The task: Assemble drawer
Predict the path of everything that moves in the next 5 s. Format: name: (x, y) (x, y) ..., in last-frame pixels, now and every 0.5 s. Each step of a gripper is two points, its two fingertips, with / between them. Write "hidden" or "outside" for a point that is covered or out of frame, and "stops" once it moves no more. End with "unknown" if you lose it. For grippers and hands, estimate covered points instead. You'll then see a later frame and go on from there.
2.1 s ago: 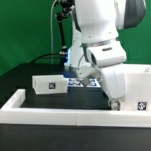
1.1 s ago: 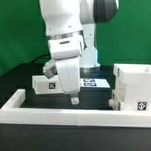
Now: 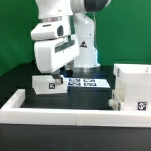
small white drawer with knob: (50, 84) (50, 84) (50, 84) (50, 84) (50, 84) (50, 84) (50, 84) (52, 85) (54, 85) (62, 84) (72, 81)
gripper: (60, 84)/(69, 77) (53, 81)/(69, 76) (50, 73)/(69, 70) (50, 73)/(69, 70) (51, 76)/(70, 74) (53, 84)/(71, 82) (52, 87)/(70, 84) (58, 86)/(66, 85) (61, 85)/(62, 85) (73, 83)/(75, 83) (84, 80)/(85, 79)

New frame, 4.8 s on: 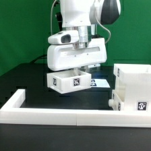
small white drawer with knob: (69, 81) (75, 82) (78, 84) (82, 84) (88, 86) (94, 87) (98, 88) (101, 88) (102, 88) (104, 88) (105, 88)
gripper: (79, 81)/(80, 80) (83, 80)/(84, 80) (79, 82)/(79, 82) (80, 82)/(80, 82) (87, 82)/(87, 82) (87, 84)/(87, 84) (91, 86)/(91, 85) (92, 86)/(92, 85) (93, 86)/(93, 86) (96, 86)/(96, 85) (96, 86)/(96, 85)

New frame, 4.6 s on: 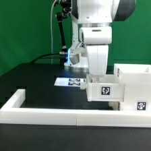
small white drawer with knob: (105, 88) (105, 88) (105, 88) (104, 89) (105, 89) (107, 88) (109, 88) (110, 88) stops
gripper: (96, 86)/(96, 85) (96, 86)/(96, 85) (97, 87)/(97, 86) (97, 87)/(96, 86) (96, 87)/(96, 86) (100, 86)/(100, 86) (102, 87)/(102, 86) (103, 89)/(102, 86) (105, 84)/(103, 78) (92, 74)/(90, 67) (83, 81)/(82, 73)

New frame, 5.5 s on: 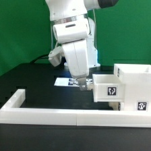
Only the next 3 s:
small white drawer with knob: (110, 88) (115, 88) (121, 88) (128, 88) (134, 88) (135, 88) (136, 88)
gripper: (83, 88)/(82, 80) (96, 92)/(94, 83) (100, 93)/(97, 84) (111, 92)/(106, 84) (114, 94)/(109, 86) (113, 94)/(109, 85) (110, 95)/(105, 87)

